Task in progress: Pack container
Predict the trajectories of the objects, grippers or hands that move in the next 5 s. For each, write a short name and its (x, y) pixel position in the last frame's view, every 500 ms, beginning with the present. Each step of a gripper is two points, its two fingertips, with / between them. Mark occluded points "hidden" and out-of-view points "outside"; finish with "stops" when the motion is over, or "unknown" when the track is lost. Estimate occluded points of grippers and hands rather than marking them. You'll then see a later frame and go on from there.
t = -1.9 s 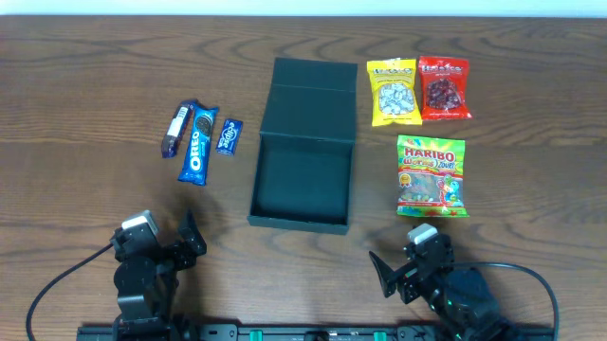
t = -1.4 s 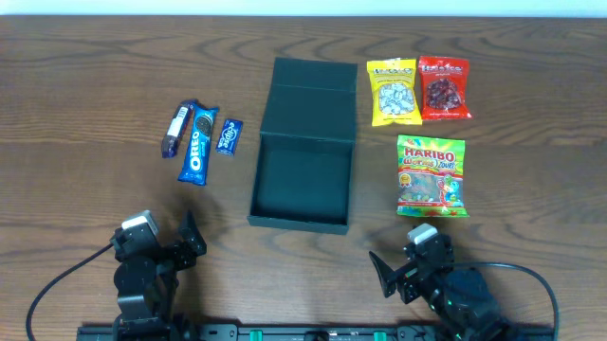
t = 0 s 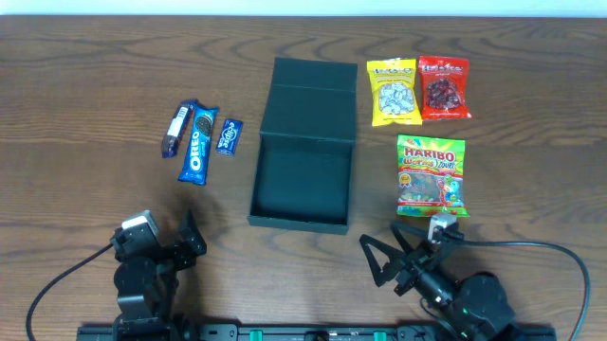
green Haribo candy bag: (432, 176) (432, 176) (432, 176) (432, 175) (434, 169) (426, 158) (357, 132) (289, 162) (285, 182) (292, 190) (295, 188)
right gripper: (361, 237)/(393, 224) (386, 214)/(402, 193) (403, 196)/(407, 168) (398, 195)/(400, 168) (405, 186)/(408, 166) (407, 174)/(411, 156) (357, 160)/(356, 143) (289, 185)/(295, 170) (281, 200)/(289, 184) (286, 205)/(294, 189) (294, 208)/(303, 192)

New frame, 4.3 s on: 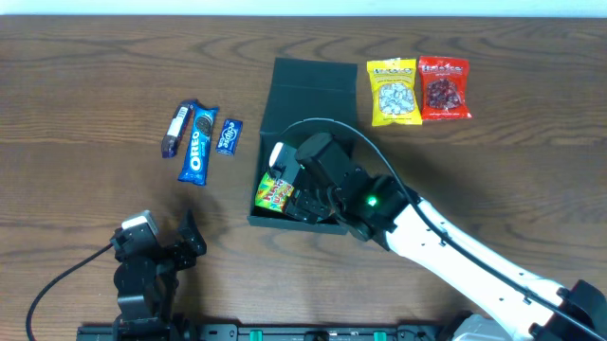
green Haribo candy bag: (292, 191) (292, 188) (299, 189) (301, 191) (304, 193) stops
left gripper: (149, 218)/(190, 210) (149, 218)/(190, 210) (149, 218)/(190, 210) (149, 218)/(190, 210) (149, 218)/(190, 210) (149, 218)/(190, 210) (149, 218)/(190, 210) (149, 218)/(190, 210) (151, 217)/(192, 210) (163, 208)/(204, 202) (153, 164)/(200, 162)
right gripper: (285, 206)/(293, 189) (287, 205)/(296, 189) (303, 214)/(314, 197) (302, 208)/(315, 192) (301, 201)/(315, 187) (300, 197)/(316, 184) (304, 197)/(316, 181) (325, 199)/(319, 167) (317, 221)/(326, 180) (302, 228)/(328, 183) (337, 198)/(338, 158)

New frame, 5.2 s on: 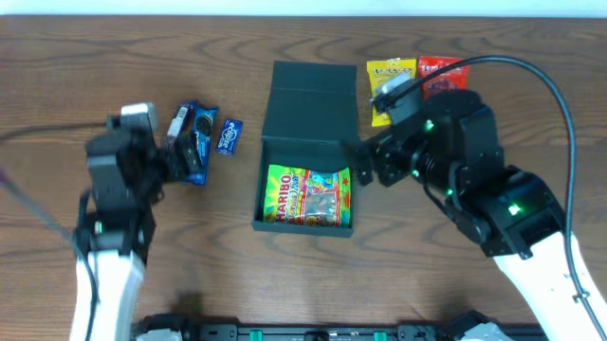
blue Oreo pack: (198, 144) (198, 144) (198, 144) (200, 144) (199, 146) (209, 102) (291, 145) (312, 164) (308, 163) stops
left gripper: (142, 138)/(193, 138) (163, 135)/(207, 135) (178, 149)/(215, 151) (189, 149)/(211, 152) (189, 149)/(211, 152) (189, 126)/(211, 134) (265, 143)/(271, 165) (289, 149)/(287, 176) (276, 126)/(291, 154) (257, 106)/(290, 131) (242, 100)/(284, 119)
right gripper: (361, 181)/(345, 145) (387, 161)/(377, 121) (381, 157)/(372, 119) (380, 155)/(371, 117) (384, 149)/(377, 110) (404, 139)/(402, 99) (429, 144)/(432, 105) (435, 151)/(439, 111) (428, 146)/(431, 107) (420, 117)/(423, 82) (417, 87)/(422, 57)

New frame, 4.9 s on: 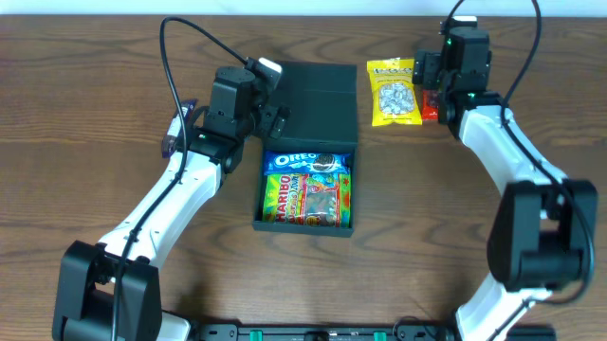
red candy bag: (444, 88) (444, 88) (445, 87) (455, 75) (395, 83) (337, 129) (331, 169) (327, 177) (323, 185) stops
left gripper: (242, 100)/(284, 119) (242, 100)/(284, 118) (223, 87)/(272, 101) (173, 71)/(234, 75) (128, 62)/(200, 62) (97, 59)/(175, 56) stops
right gripper: (415, 83)/(419, 53) (426, 101)/(431, 71) (429, 99)/(433, 78) (443, 86)/(447, 67) (404, 97)/(400, 78) (348, 135)/(342, 116) (322, 172)/(320, 152) (331, 145)/(329, 118) (340, 117)/(338, 85) (382, 86)/(389, 56) (380, 108)/(381, 81)

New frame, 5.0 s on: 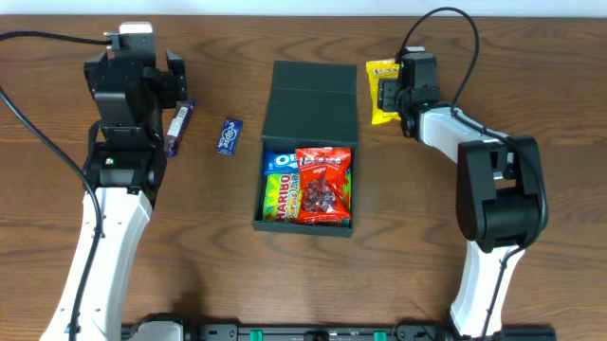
yellow candy bag: (393, 91) (388, 83) (353, 83) (297, 144) (285, 168) (286, 185) stops
left gripper: (97, 59)/(175, 56) (97, 59)/(175, 56) (96, 58)/(174, 55) (95, 55)/(173, 52) (95, 54)/(173, 50) (103, 59)/(178, 57) (146, 88)/(206, 90) (190, 119)/(232, 124) (212, 134)/(247, 142) (216, 137)/(246, 144) (220, 138)/(242, 144)
right gripper: (380, 108)/(381, 81) (380, 97)/(381, 78) (349, 101)/(351, 82) (294, 155)/(295, 135) (276, 174)/(279, 151) (279, 163)/(283, 129) (332, 117)/(338, 83) (362, 102)/(371, 67) (366, 99)/(377, 64) stops

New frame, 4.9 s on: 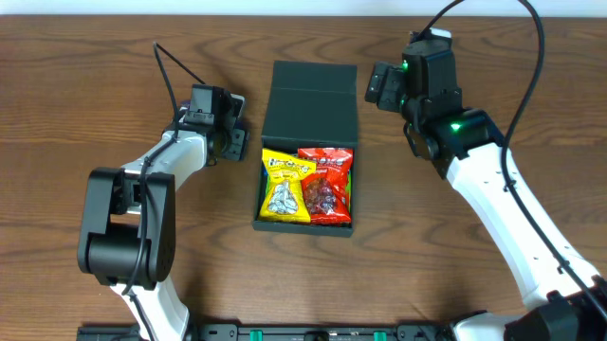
small blue Eclipse gum pack: (230, 136) (227, 129) (241, 137) (265, 170) (269, 182) stops
dark purple chocolate bar: (178, 128) hidden hidden (178, 128) (178, 128) (178, 128) (178, 128) (178, 128) (179, 128) (201, 120) (246, 128)
left gripper: (221, 139)/(243, 145) (216, 133)/(237, 138) (228, 141)/(248, 146) (254, 164)/(276, 169) (236, 151)/(264, 156) (201, 138)/(234, 142) (172, 138)/(206, 141) (163, 140)/(194, 143) (167, 140)/(188, 143) (187, 136)/(206, 140) (230, 146)/(248, 152)
right gripper: (368, 99)/(377, 64) (378, 95)/(389, 60) (385, 90)/(397, 55) (386, 88)/(398, 52) (386, 91)/(398, 55) (386, 93)/(397, 57) (386, 93)/(397, 57) (386, 93)/(397, 57) (387, 93)/(399, 57) (404, 86)/(419, 51) (416, 80)/(434, 45)

